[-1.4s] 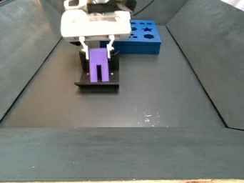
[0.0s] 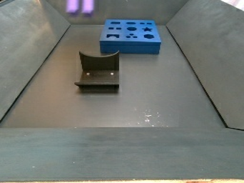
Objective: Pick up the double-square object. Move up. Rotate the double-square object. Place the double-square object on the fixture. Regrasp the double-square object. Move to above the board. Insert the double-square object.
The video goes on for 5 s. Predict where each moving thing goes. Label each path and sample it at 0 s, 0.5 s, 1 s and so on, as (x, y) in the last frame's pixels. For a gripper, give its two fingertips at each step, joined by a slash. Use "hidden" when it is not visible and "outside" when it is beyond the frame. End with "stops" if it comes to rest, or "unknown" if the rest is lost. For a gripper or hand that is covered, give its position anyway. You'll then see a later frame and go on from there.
purple double-square peg: (80, 6) hidden hidden hidden hidden hidden (112, 2) (113, 7) (115, 11) (115, 14) (117, 15)
gripper: outside outside outside outside outside outside outside outside (110, 7)/(119, 7) (111, 10)/(120, 11) (112, 11)/(121, 11)

